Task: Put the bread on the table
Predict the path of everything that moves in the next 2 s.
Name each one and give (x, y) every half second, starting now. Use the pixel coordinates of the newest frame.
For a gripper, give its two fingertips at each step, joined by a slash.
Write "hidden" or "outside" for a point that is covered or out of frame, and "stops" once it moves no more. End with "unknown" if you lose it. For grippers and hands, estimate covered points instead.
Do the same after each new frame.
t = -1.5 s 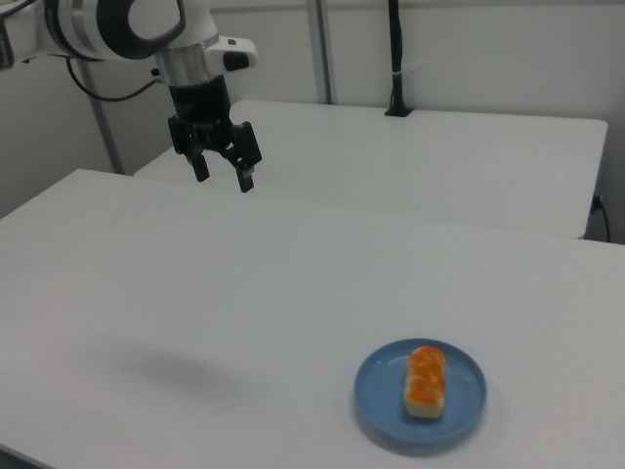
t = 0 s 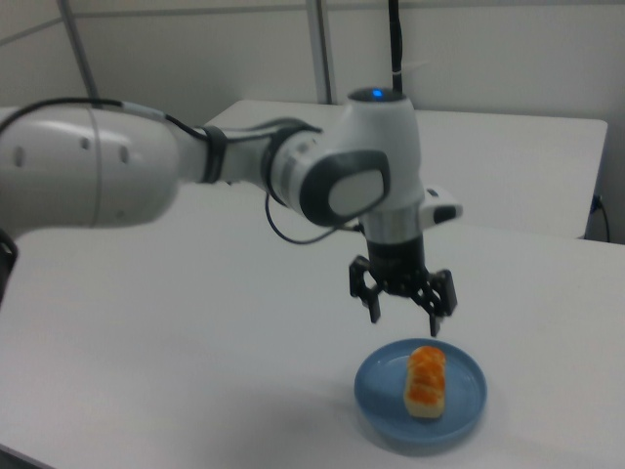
golden bread loaf: (425, 382) (425, 382) (424, 380) (378, 353) (331, 325)
gripper: (433, 332)/(378, 320) (454, 375)/(401, 366) (436, 382)/(418, 379) (381, 326)/(365, 323) (336, 313)/(314, 308)

